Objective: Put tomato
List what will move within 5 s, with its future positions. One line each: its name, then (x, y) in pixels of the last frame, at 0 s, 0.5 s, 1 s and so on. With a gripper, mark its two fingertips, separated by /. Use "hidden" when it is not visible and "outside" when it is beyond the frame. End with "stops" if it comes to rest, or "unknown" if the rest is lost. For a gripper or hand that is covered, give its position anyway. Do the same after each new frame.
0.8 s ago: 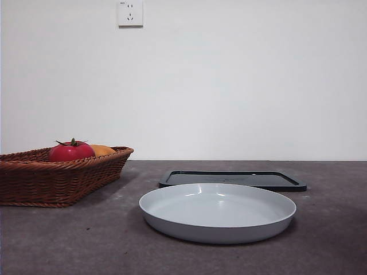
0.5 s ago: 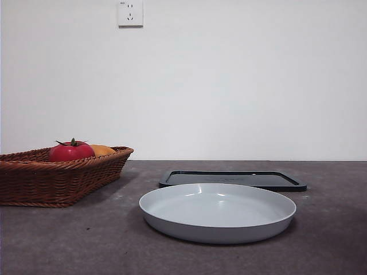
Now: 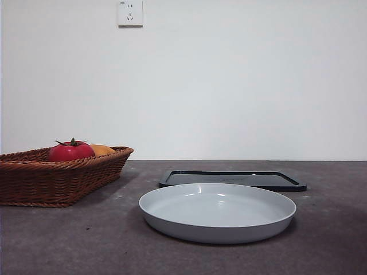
left gripper: outside outside outside outside outside outside (29, 36)/(50, 0) (16, 58)/(53, 30) (30, 100)/(79, 91) (57, 139)/(100, 136) (53, 158)/(96, 155)
right gripper: outside outside outside outside outside outside (333, 37)/(309, 4) (339, 42)/(317, 0) stops

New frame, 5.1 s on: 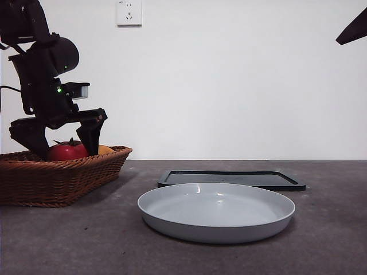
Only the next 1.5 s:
red tomato: (68, 160) (64, 156) (116, 97) (178, 120)
left gripper: (50, 162)/(94, 158) (47, 152)/(89, 156) (98, 100)/(146, 97) (157, 121)/(211, 121)

